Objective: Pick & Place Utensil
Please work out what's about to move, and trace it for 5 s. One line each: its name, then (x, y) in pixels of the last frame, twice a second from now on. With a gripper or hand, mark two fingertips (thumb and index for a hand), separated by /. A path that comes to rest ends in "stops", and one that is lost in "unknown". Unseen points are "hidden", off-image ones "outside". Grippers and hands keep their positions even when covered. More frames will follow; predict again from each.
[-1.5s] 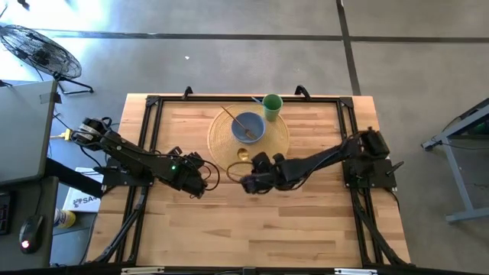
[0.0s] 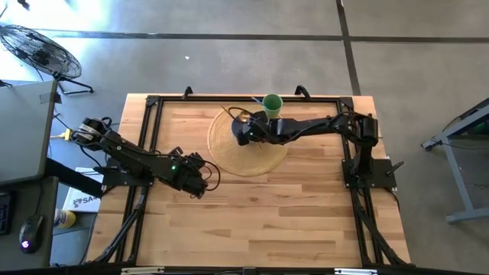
robot's left gripper: (194, 162)/(198, 167) (195, 162)/(199, 168) (195, 163)/(199, 168) (195, 163)/(199, 168) (195, 163)/(199, 168) (195, 163)/(199, 169) (196, 164)/(200, 169) (205, 165)/(209, 170) (216, 162)/(219, 168) (210, 166)/(211, 173) (196, 160)/(196, 167)
robot's right gripper: (250, 131)/(251, 130) (250, 131)/(252, 130) (250, 132)/(251, 132) (251, 131)/(252, 131) (250, 131)/(253, 131) (250, 128)/(253, 127) (249, 169)/(250, 167) (283, 193)/(283, 191) (302, 177)/(302, 175) (306, 161)/(305, 160) (312, 164)/(311, 163)

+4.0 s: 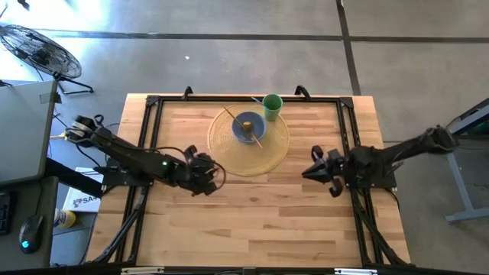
human hand: outside outside outside outside outside outside outside (33, 244)/(7, 240) (37, 243)/(16, 235) (42, 243)/(24, 231) (44, 242)/(30, 228)
robot's left gripper: (216, 162)/(219, 168) (210, 166)/(211, 173) (196, 160)/(196, 167) (192, 160)/(191, 167) (190, 172)/(188, 180) (190, 176)/(188, 183) stops
robot's right gripper: (302, 177)/(302, 175) (306, 161)/(305, 160) (312, 164)/(311, 163) (309, 164)/(308, 163) stops

